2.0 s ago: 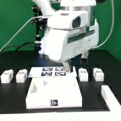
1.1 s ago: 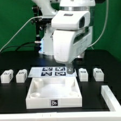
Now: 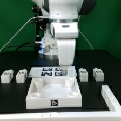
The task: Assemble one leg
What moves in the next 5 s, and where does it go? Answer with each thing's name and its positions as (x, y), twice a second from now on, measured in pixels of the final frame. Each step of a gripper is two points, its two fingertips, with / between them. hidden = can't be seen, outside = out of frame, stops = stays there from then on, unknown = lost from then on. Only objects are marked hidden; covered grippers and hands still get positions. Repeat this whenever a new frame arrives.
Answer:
white square tabletop: (54, 92) (54, 92) (54, 93) (55, 95) (61, 97) (71, 99) (81, 101) stops
gripper: (63, 74)/(62, 67) (55, 87)/(54, 78) (55, 86)/(54, 81) (55, 84)/(54, 83) (55, 84)/(55, 83) (70, 86)/(70, 86) (78, 88)/(78, 87) (78, 90)/(77, 86) (78, 93)/(76, 83) (78, 93)/(76, 83) (86, 77)/(92, 70)

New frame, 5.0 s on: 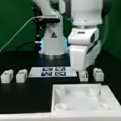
white table leg with tags: (99, 75) (99, 75) (99, 75) (99, 75) (99, 75) (99, 75) (99, 75) (99, 75) (99, 75) (99, 71) (100, 64)
gripper: (86, 77)/(92, 70) (97, 73)/(111, 68) (97, 72)/(115, 69) (96, 71)/(114, 69) (93, 69)/(110, 67) (94, 71)/(111, 69) (94, 72)/(110, 71) (94, 73)/(107, 73) (97, 73)/(104, 73) (97, 73)/(104, 73) (98, 57)/(105, 56)

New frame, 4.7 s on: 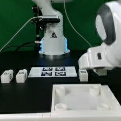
white table leg with tags: (99, 69) (101, 61) (102, 56) (104, 57) (105, 60) (104, 68) (106, 83) (105, 89) (105, 92) (105, 94) (104, 94)
gripper: (98, 67)/(105, 66) (96, 50)/(104, 49) (97, 51)/(106, 50) (98, 49)/(107, 48) (100, 51)/(110, 49) (97, 61)/(107, 60) (98, 77)/(109, 75) (97, 82)/(108, 80) (97, 86)/(107, 84) (98, 87)/(108, 85) (93, 88)/(112, 84)

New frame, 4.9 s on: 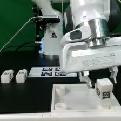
gripper: (95, 87)/(109, 85) (91, 88)/(113, 84) (91, 88)/(113, 84) (94, 83)/(116, 78) (94, 83)/(116, 78) (92, 84)/(114, 79) (92, 77)/(115, 72) (94, 86)/(117, 80) (93, 91)/(117, 86) (99, 90)/(110, 88) (98, 89)/(109, 90)

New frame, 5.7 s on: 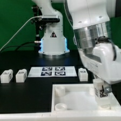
white table leg with tags: (102, 94) (102, 94) (102, 94) (102, 94) (102, 94) (103, 94) (104, 94) stops
gripper: (104, 88)/(108, 91) (102, 87)/(114, 93) (93, 90)/(117, 90) (93, 92)/(118, 89) (99, 91)/(110, 91) (103, 90)/(110, 92) (106, 89)/(111, 94) (96, 89)/(118, 92) (94, 92)/(119, 89) (98, 91)/(112, 90) (103, 90)/(111, 93)

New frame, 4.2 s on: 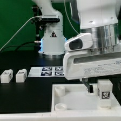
gripper: (94, 92)/(119, 89) (99, 91)/(110, 91) (107, 89)/(112, 93) (104, 88)/(114, 95) (92, 91)/(115, 93) (94, 92)/(118, 89) (98, 91)/(113, 90) (101, 90)/(111, 92) (106, 90)/(109, 95) (96, 90)/(112, 97) (90, 92)/(115, 95)

